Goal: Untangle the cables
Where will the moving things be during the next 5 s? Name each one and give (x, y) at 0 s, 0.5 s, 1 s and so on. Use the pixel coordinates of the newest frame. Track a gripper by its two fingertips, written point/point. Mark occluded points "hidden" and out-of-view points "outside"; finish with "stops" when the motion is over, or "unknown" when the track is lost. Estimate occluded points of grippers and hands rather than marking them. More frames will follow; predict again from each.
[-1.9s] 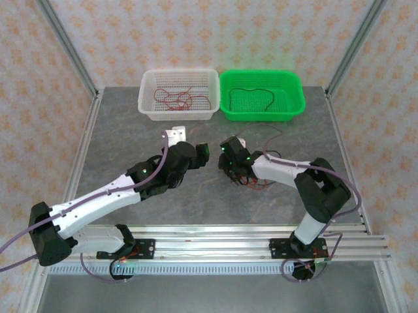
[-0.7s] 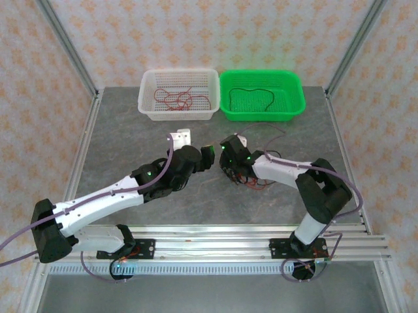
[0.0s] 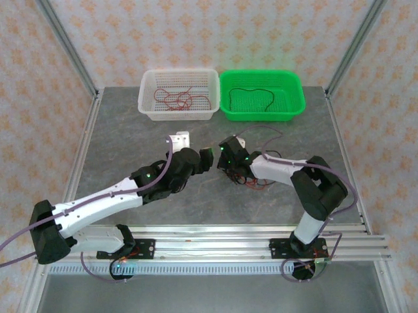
black cable: (236, 173) (231, 168) (234, 170) (228, 162) (223, 155) (226, 158) (228, 161) (231, 164) (233, 165) (234, 165) (236, 164)
red cable: (251, 180) (239, 176) (242, 177) (238, 173) (233, 169) (236, 172) (240, 175) (243, 177) stops
red cable: (253, 182) (240, 181) (243, 183) (236, 179) (229, 175) (233, 178) (237, 181) (240, 185) stops
black cable: (255, 176) (246, 177) (248, 179) (241, 177) (234, 175) (237, 178) (241, 181) (244, 185) (245, 185) stops
black cable: (242, 176) (235, 172) (237, 173) (231, 167) (225, 160) (228, 164) (231, 168) (234, 171) (235, 172) stops
robot's left gripper: (184, 150)/(207, 149) (203, 167)/(223, 169) (218, 173)/(236, 176) (217, 170)/(231, 172) (192, 159)/(204, 157) (189, 162)/(189, 162) (200, 162)/(207, 163) (219, 173)/(226, 177) (227, 168)/(232, 171) (233, 164)/(238, 166) (230, 161)/(230, 161)
robot's right gripper: (225, 161)/(225, 161) (226, 153)/(226, 153) (225, 157)/(225, 157) (226, 155)/(226, 155) (231, 154)/(231, 154) (240, 157)/(240, 157) (239, 154)/(239, 154) (231, 154)/(231, 154) (232, 158)/(232, 158) (231, 158)/(231, 158) (236, 155)/(236, 155)

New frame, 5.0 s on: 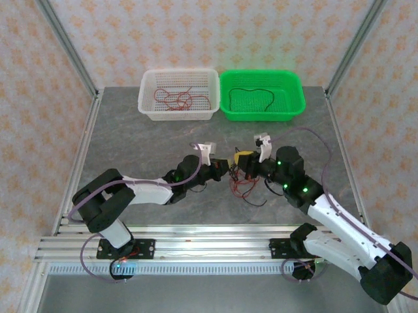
black cable: (236, 164) (251, 149) (239, 160) (238, 159) (243, 155) (247, 150) (255, 134) (264, 116) (265, 98) (263, 80) (260, 71)
red cable: (246, 179) (253, 170) (247, 175) (246, 177) (247, 175) (249, 172) (251, 169) (252, 165) stops
red cable: (243, 186) (248, 178) (244, 182) (243, 183) (243, 181) (243, 180) (240, 179) (236, 179) stops
black cable: (248, 185) (256, 177) (251, 180) (250, 179) (247, 178) (245, 176) (241, 176) (237, 178) stops
black cable: (238, 172) (251, 162) (241, 170) (240, 170) (238, 168) (236, 167) (232, 168) (228, 169) stops
robot's left gripper: (230, 161)/(230, 161) (206, 171)/(206, 171) (210, 153)/(214, 153) (230, 168)/(235, 167) (237, 164)/(240, 163) (229, 162)/(229, 162) (202, 162)/(202, 162) (191, 166)/(195, 164) (196, 160)/(213, 161) (212, 148)/(233, 156) (190, 150)/(215, 156)
robot's right gripper: (236, 155)/(236, 155) (252, 132)/(252, 132) (240, 148)/(240, 148) (236, 150)/(236, 150) (236, 153)/(236, 153) (244, 145)/(244, 145) (272, 116)/(272, 116) (277, 92)/(277, 92) (265, 70)/(265, 70) (256, 55)/(256, 55) (258, 43)/(258, 43)

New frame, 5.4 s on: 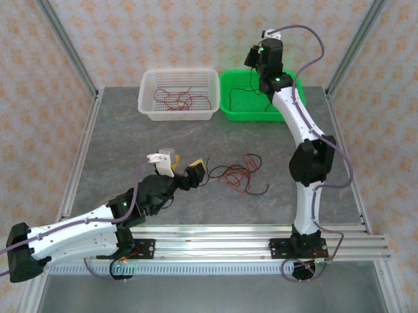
black cable: (256, 76) (254, 88) (252, 99) (249, 100) stops
red cable: (250, 164) (250, 164) (250, 164) (250, 164) hidden hidden hidden hidden (253, 146) (250, 143) (232, 122)
robot's left gripper: (179, 157)/(201, 160) (177, 162)/(199, 163) (182, 164)/(203, 165) (198, 169)/(218, 170) (231, 168)/(248, 170) (243, 167)/(253, 170) (248, 169)/(248, 169) (250, 165)/(250, 165) (252, 150)/(252, 150) (249, 144)/(249, 144) (238, 131)/(238, 131)
robot's right gripper: (256, 48)/(256, 48) (252, 80)/(252, 80) (252, 88)/(263, 92) (260, 79)/(277, 85) (272, 110)/(290, 115) (279, 130)/(297, 136) (279, 134)/(297, 140) (272, 141)/(288, 146) (257, 161)/(269, 167) (245, 162)/(255, 167) (240, 169)/(250, 174)

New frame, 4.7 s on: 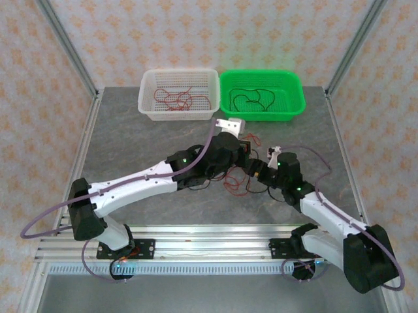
red cable: (249, 142) (221, 110) hidden hidden hidden hidden (193, 102) stops
robot's left gripper: (248, 142)/(248, 142) (221, 111)/(221, 111) (200, 70)/(200, 70) (191, 67)/(191, 67) (193, 83)/(193, 83) (190, 93)/(203, 91) (188, 92)/(208, 89) (186, 86)/(210, 83) (173, 129)/(195, 124) (171, 139)/(193, 134) (170, 142)/(191, 137)
robot's right gripper: (243, 164)/(252, 169) (240, 172)/(250, 178) (242, 175)/(252, 180) (243, 175)/(252, 181) (243, 176)/(253, 182) (243, 178)/(254, 183) (245, 178)/(256, 184) (247, 178)/(258, 184) (244, 189)/(253, 198) (239, 187)/(244, 197) (241, 188)/(241, 188)

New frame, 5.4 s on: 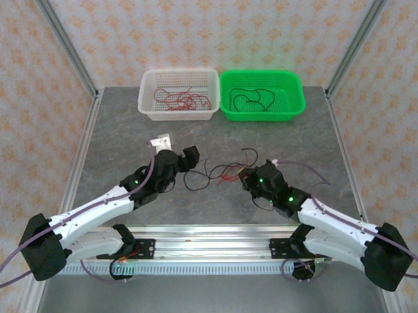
red cable: (234, 173) (232, 157) (232, 143) (229, 117) (212, 85) (200, 80) (191, 83) (191, 89) (190, 96) (189, 100) (189, 100)
robot's left gripper: (173, 152)/(193, 147) (189, 165)/(209, 164) (194, 166)/(215, 168) (188, 168)/(210, 169) (182, 171)/(203, 171) (182, 173)/(202, 173) (182, 174)/(203, 174) (181, 176)/(202, 176) (185, 179)/(206, 178) (182, 172)/(200, 171) (194, 164)/(211, 165)
robot's right gripper: (239, 173)/(239, 173) (235, 144)/(235, 144) (236, 136)/(236, 136) (232, 104)/(232, 104) (213, 69)/(213, 69) (195, 44)/(195, 44) (192, 73)/(192, 73) (188, 91)/(200, 91) (192, 89)/(210, 88) (209, 104)/(226, 105) (225, 125)/(242, 126)

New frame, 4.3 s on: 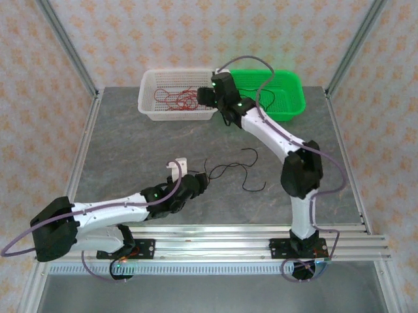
black cable: (235, 174) (236, 174) (236, 174) (236, 174) (242, 164) (248, 151) (254, 130) (256, 108) (254, 96) (251, 97) (250, 98)
robot's left gripper: (184, 175)/(202, 174) (191, 167)/(208, 167) (201, 162)/(214, 164) (213, 159)/(213, 159) (234, 145)/(234, 145) (247, 124)/(247, 124) (251, 90)/(251, 90) (248, 74)/(248, 74) (247, 54)/(247, 54) (243, 62)/(243, 62) (240, 66)/(240, 66)
robot's right gripper: (202, 93)/(220, 93) (219, 118)/(236, 119) (235, 135)/(250, 137) (245, 147)/(260, 150) (251, 158)/(265, 162) (259, 163)/(273, 169) (260, 169)/(273, 176) (254, 182)/(266, 188) stops

